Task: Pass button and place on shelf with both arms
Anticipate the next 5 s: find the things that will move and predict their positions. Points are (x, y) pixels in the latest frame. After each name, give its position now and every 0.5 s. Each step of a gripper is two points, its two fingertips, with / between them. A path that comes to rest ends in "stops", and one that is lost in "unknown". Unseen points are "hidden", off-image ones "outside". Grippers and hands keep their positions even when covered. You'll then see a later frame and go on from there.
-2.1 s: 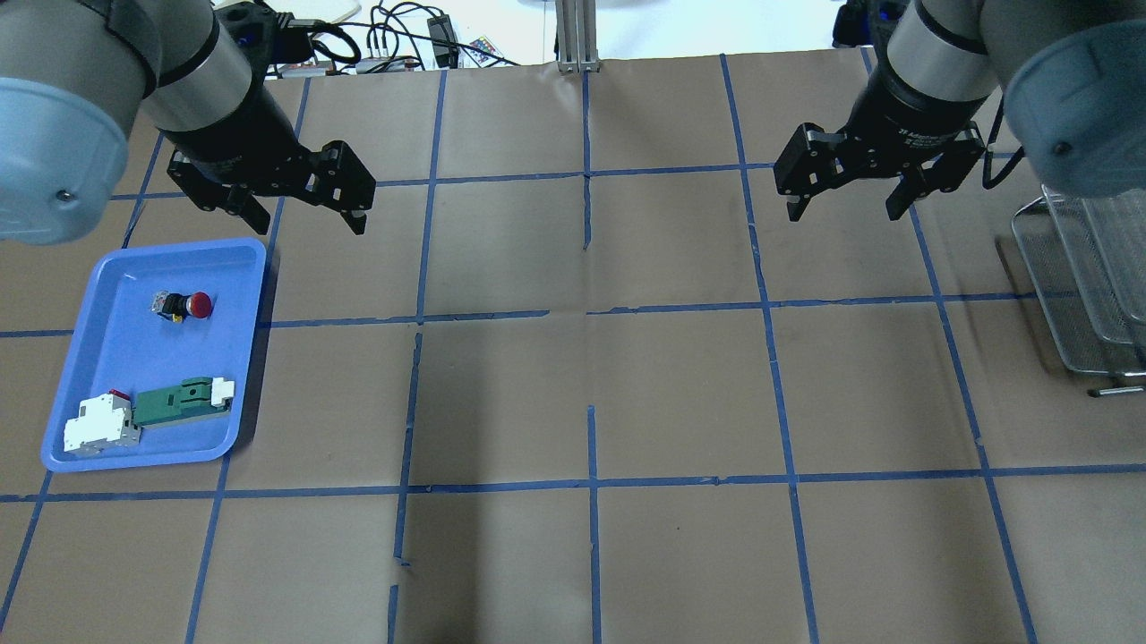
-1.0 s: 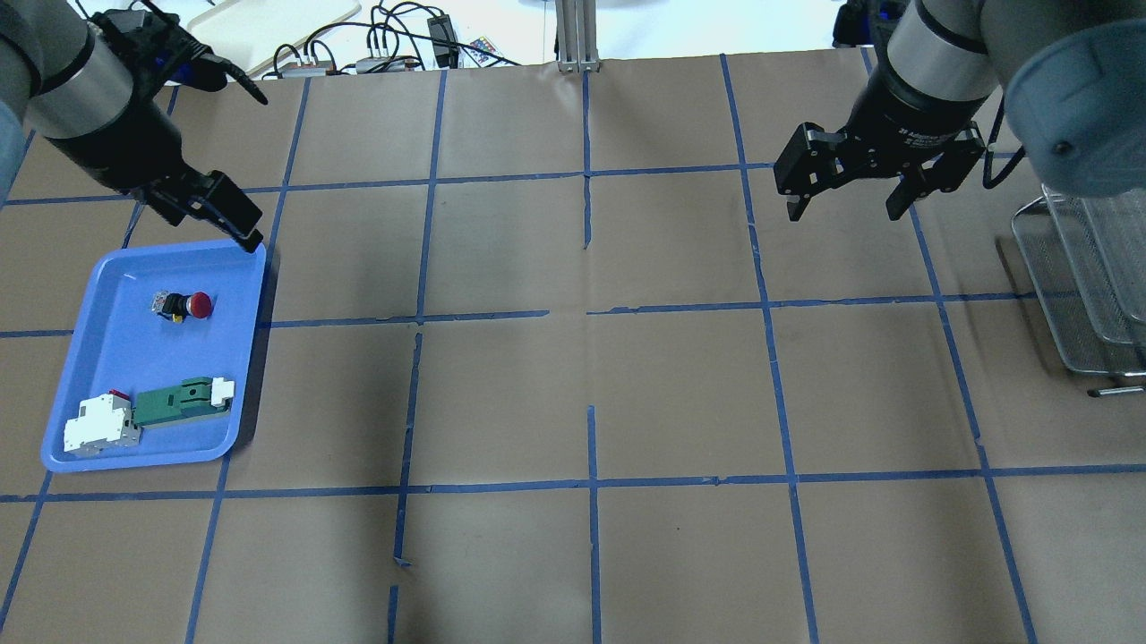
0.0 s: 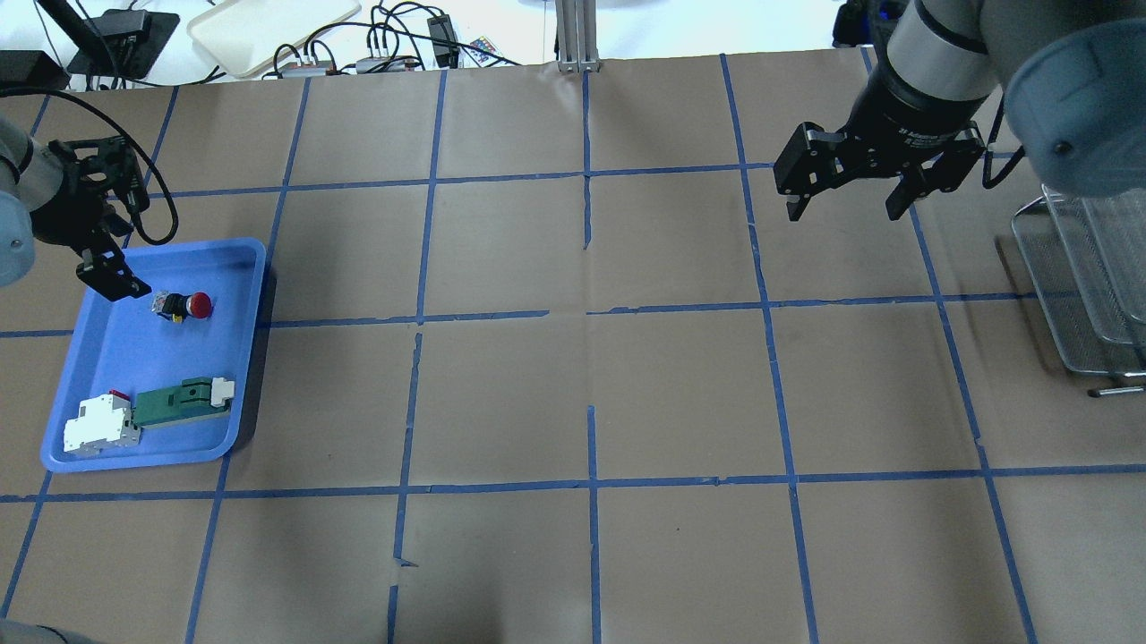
red push button: (183, 306) (183, 306) (183, 306) (183, 306) (182, 306) (181, 297) (235, 271) (350, 240) (496, 208) (609, 178) (672, 169)
robot's left gripper: (128, 235)/(145, 290) (168, 253)/(161, 309) (175, 271)/(164, 324) (177, 280)/(166, 332) (177, 292)/(169, 330) (172, 290)/(165, 313) (217, 261)/(210, 286) (348, 234)/(340, 260) (492, 201)/(489, 229) (608, 169)/(609, 200) (653, 170)/(655, 204)
robot's right gripper: (796, 213)/(888, 213) (796, 214)/(888, 213) (796, 214)/(888, 213) (796, 213)/(888, 212) (797, 213)/(888, 212) (797, 214)/(889, 212) (806, 206)/(898, 205) (828, 168)/(921, 173) (806, 170)/(890, 160) (770, 186)/(824, 140) (782, 194)/(795, 113)

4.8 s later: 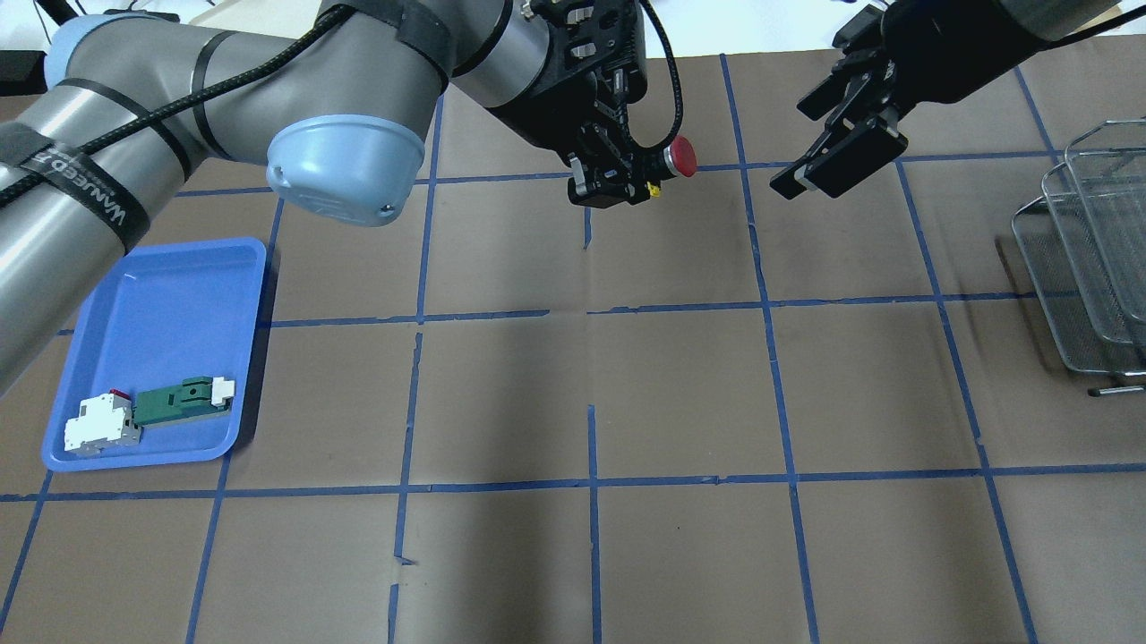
red push button: (661, 165) (688, 176) (698, 176) (703, 172) (701, 176) stops
robot's left gripper: (641, 164)/(643, 197) (669, 176)/(671, 212) stops
robot's right gripper: (776, 190)/(802, 118) (773, 204)/(767, 114) (748, 203)/(742, 113) (736, 204)/(733, 116) (735, 214)/(733, 123) (731, 227)/(729, 136) (727, 233)/(725, 142) (718, 239)/(714, 148) (708, 233)/(706, 143) (698, 214)/(696, 157) (697, 187)/(697, 144)

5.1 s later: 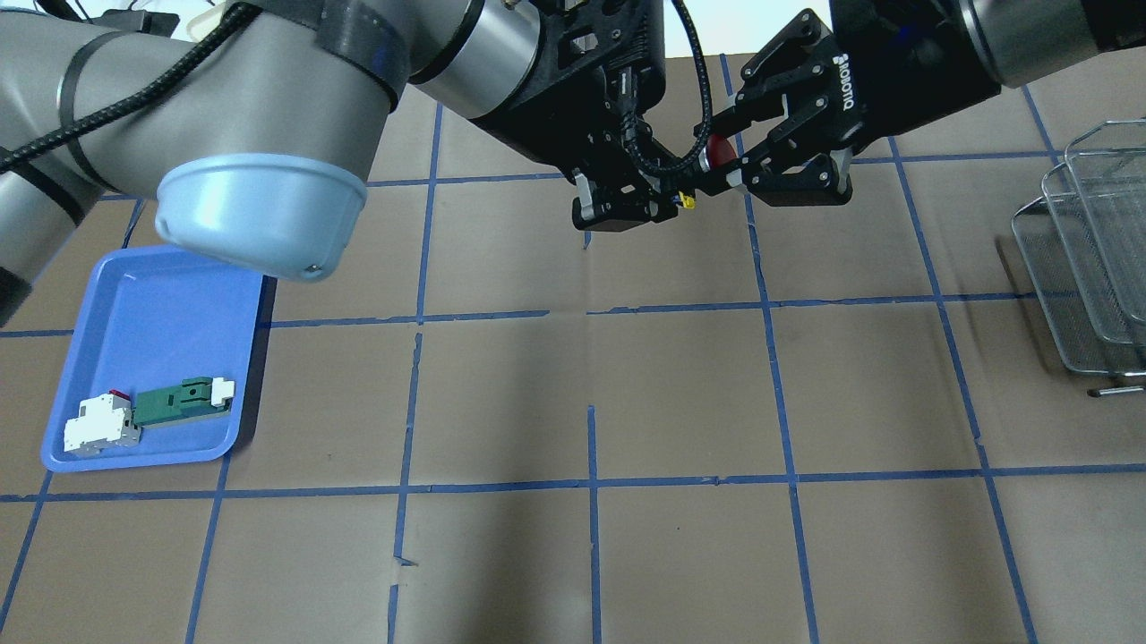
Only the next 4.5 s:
red push button: (693, 173) (700, 174) (770, 163) hidden hidden hidden hidden hidden hidden hidden
robot's left gripper: (669, 169)/(671, 214) (643, 136)/(648, 231) (549, 165)/(572, 247) (438, 202)/(474, 271) (277, 203)/(326, 271) (243, 228)/(320, 273) (243, 235)/(335, 256) (265, 223)/(356, 233) (259, 201)/(354, 202) (265, 196)/(357, 187)
robot's right gripper: (698, 186)/(697, 143) (698, 186)/(697, 142) (782, 172)/(783, 132) (1055, 167)/(1059, 133) outside outside outside outside (1025, 144)/(1064, 88) (779, 184)/(861, 148)

